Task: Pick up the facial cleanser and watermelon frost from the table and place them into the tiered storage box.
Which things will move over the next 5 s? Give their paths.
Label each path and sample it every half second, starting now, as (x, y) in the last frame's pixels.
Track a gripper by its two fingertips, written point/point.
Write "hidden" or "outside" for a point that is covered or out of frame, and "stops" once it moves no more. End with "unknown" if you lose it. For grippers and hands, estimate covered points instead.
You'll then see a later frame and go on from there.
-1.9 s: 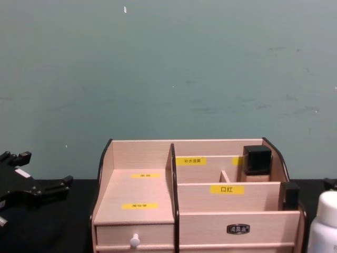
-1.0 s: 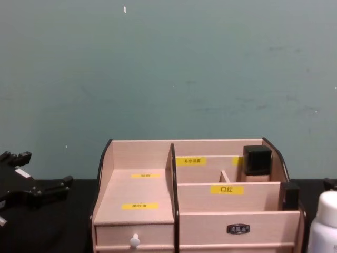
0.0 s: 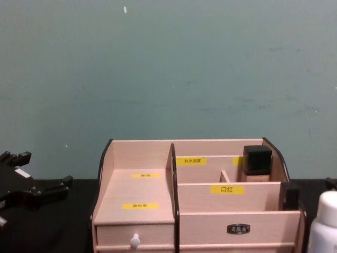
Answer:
robot's right gripper: (331, 183)/outside outside outside outside outside outside outside outside outside outside outside

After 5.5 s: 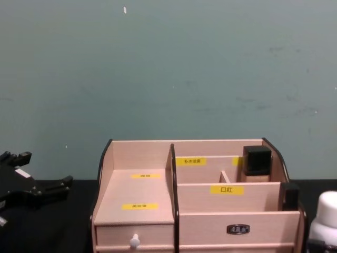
white spray bottle: (325, 250) (324, 250) (324, 242) (317, 196) (277, 158) (237, 131) (222, 126) (215, 126) (209, 129) (207, 134) (206, 148)
robot's right gripper: (313, 248)/(335, 227) (314, 246)/(333, 228) (314, 238)/(333, 220) (308, 191)/(327, 172) (264, 145)/(284, 128) (222, 121)/(244, 108) (208, 116)/(229, 105) (202, 116)/(223, 106) (196, 119)/(216, 108) (193, 125)/(214, 114) (193, 139)/(213, 129)

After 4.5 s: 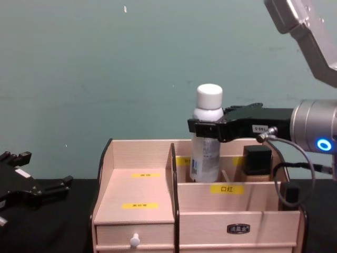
white spray bottle: (207, 134) (206, 148) (208, 161) (209, 162) (203, 164) stops
robot's right gripper: (193, 125)/(214, 114) (193, 139)/(213, 129) (195, 154)/(214, 143) (195, 155)/(215, 144) (190, 157)/(220, 141) (196, 131)/(230, 114) (230, 113)/(267, 94) (280, 184)/(320, 153) outside/(330, 232) outside/(311, 249) outside

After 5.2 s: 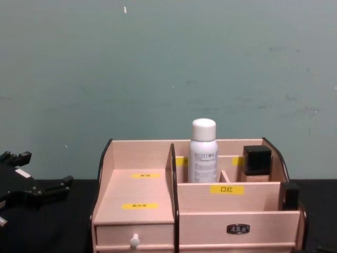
clear jar with blue lid: hidden hidden hidden hidden hidden hidden hidden hidden hidden (225, 243) (173, 201)
robot's right gripper: outside outside outside outside outside outside outside outside outside (216, 246)/(245, 220) (153, 196)/(186, 172)

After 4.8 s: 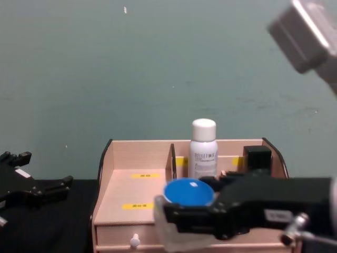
clear jar with blue lid: (187, 215) (152, 181) (150, 180) (147, 180) (145, 180) (145, 184) stops
robot's right gripper: (173, 212)/(205, 187) (136, 176)/(169, 156) (130, 172)/(162, 155) (127, 172)/(158, 156) (129, 175)/(159, 159) (130, 178)/(161, 163) (125, 182)/(166, 160) (133, 143)/(177, 122) (202, 75)/(252, 54) (301, 90)/outside (314, 146)/outside

